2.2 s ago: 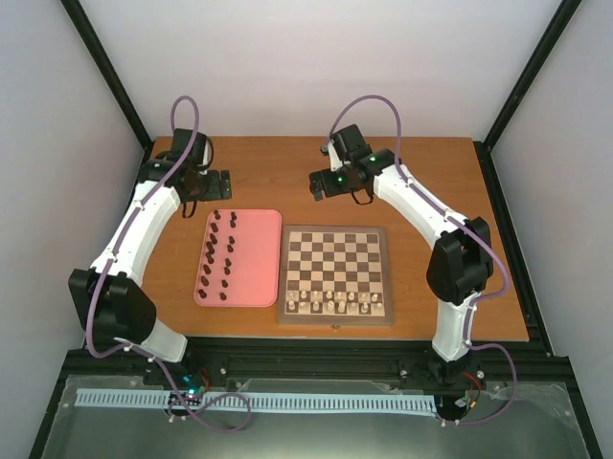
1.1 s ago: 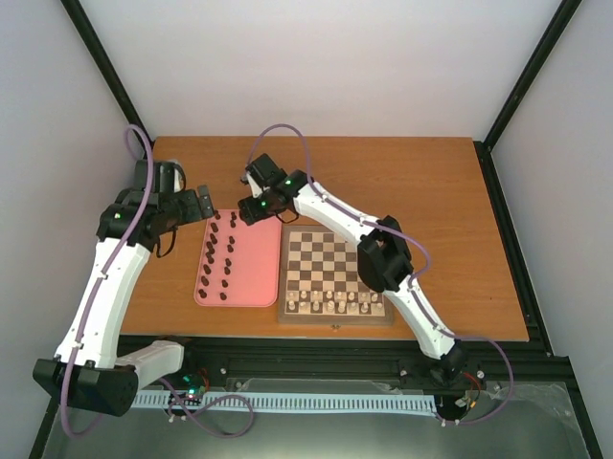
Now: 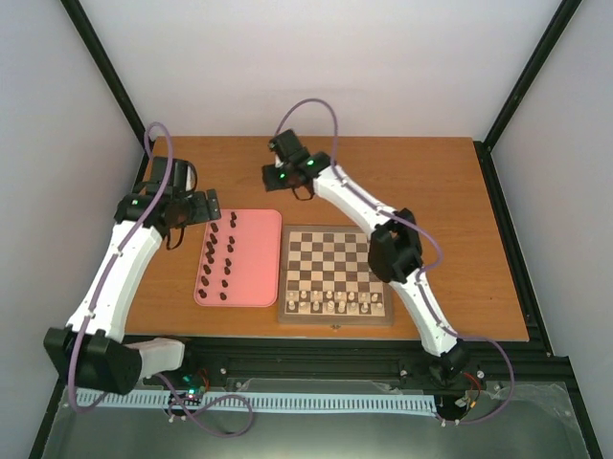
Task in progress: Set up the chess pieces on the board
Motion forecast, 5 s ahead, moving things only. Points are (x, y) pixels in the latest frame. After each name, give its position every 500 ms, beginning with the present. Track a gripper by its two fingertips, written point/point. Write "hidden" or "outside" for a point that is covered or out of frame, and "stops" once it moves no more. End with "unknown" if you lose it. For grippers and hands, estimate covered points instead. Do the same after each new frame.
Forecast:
dark chess pawn: (234, 216) (234, 216) (234, 216) (234, 216) (234, 216) (234, 216) (234, 216) (234, 214) (234, 206) hidden (365, 241)
robot's left gripper: (178, 213)/(216, 206) (217, 193)/(246, 191) (232, 202)/(252, 201) (230, 209)/(248, 207) (229, 218)/(244, 216) (227, 216)/(236, 215) (231, 216)/(235, 215) (231, 217)/(233, 216) (255, 196)/(258, 196) (337, 213)/(340, 214) (375, 244)/(377, 245)
robot's right gripper: (264, 181)/(283, 178) (354, 181)/(376, 181) (374, 190)/(396, 191) (373, 190)/(394, 192) (373, 193)/(395, 194) (373, 193)/(395, 195) (373, 194)/(395, 195) (373, 194)/(395, 195) (380, 191)/(402, 194) (400, 193)/(422, 198) (403, 198)/(425, 202)

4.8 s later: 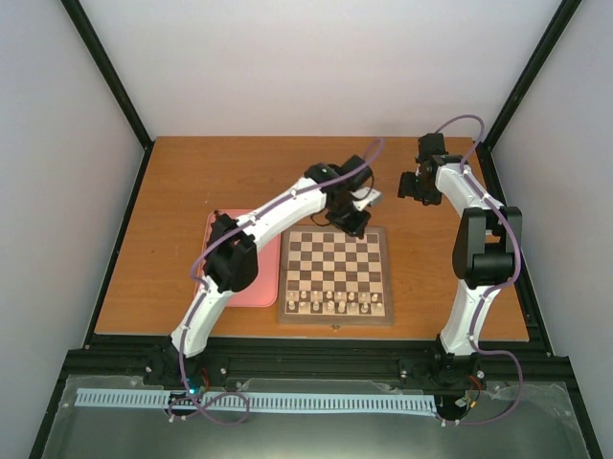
dark chess pawn: (360, 235) (372, 249) stops
robot's left gripper: (360, 235)/(362, 236) (372, 248)/(374, 249) (371, 247)/(373, 249) (373, 246)/(375, 247) (372, 245)/(374, 246) (371, 244)/(375, 247) (367, 240)/(378, 250) (337, 198)/(361, 216) (228, 194)/(257, 196) (204, 207)/(229, 204) (208, 216)/(231, 214)

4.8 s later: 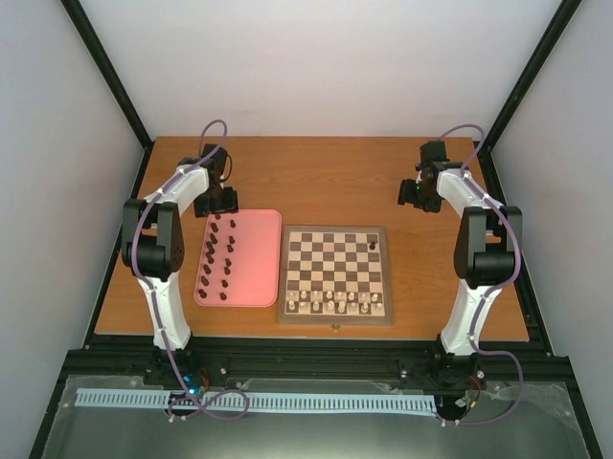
dark chess rook: (216, 215) (216, 215) (217, 215) (218, 214) (218, 212) (234, 197) (321, 197) (362, 220) (370, 227) (373, 232) (372, 235)
robot's left gripper: (208, 215)/(232, 213) (209, 219)/(228, 217) (211, 216)/(227, 214) (214, 214)/(223, 213) (215, 214)/(219, 214) (216, 198)/(220, 197) (319, 193)/(323, 194) (361, 220)/(365, 221) (375, 230)/(378, 232) stops

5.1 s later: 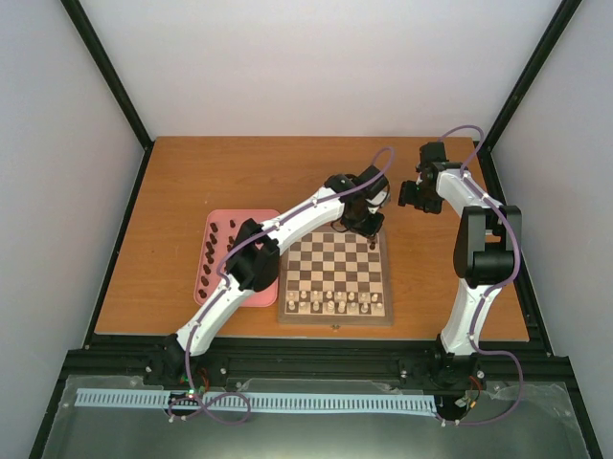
robot's left gripper: (371, 235)/(374, 236) (371, 236)/(374, 237) (371, 235)/(375, 237) (368, 236)/(376, 239) (367, 234)/(379, 240) (360, 211)/(378, 219) (248, 186)/(274, 189) (215, 212)/(238, 211) (222, 217)/(243, 216) (207, 214)/(228, 211) (203, 222)/(222, 219)

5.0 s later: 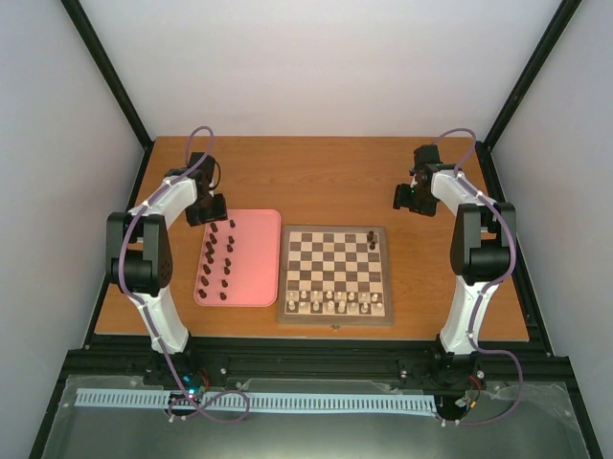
dark chess knight: (215, 228) (215, 228) (215, 228) (215, 228) (241, 201) (289, 197) (332, 222) (360, 238) stops
robot's left gripper: (204, 222)/(222, 219) (207, 227)/(222, 225) (210, 227)/(220, 225) (212, 226)/(217, 225) (211, 199)/(216, 199) (306, 199)/(310, 200) (355, 228)/(360, 229) (357, 237)/(362, 238) stops

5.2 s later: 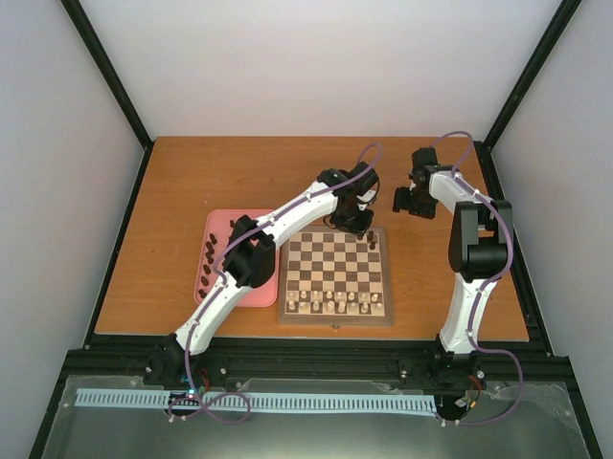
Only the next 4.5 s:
robot's left gripper: (358, 234)/(363, 235) (358, 234)/(365, 237) (360, 236)/(368, 238) (358, 234)/(367, 237) (358, 233)/(368, 237) (355, 231)/(367, 235) (356, 225)/(368, 229) (322, 174)/(343, 177) (221, 204)/(242, 203) (222, 218)/(239, 217)

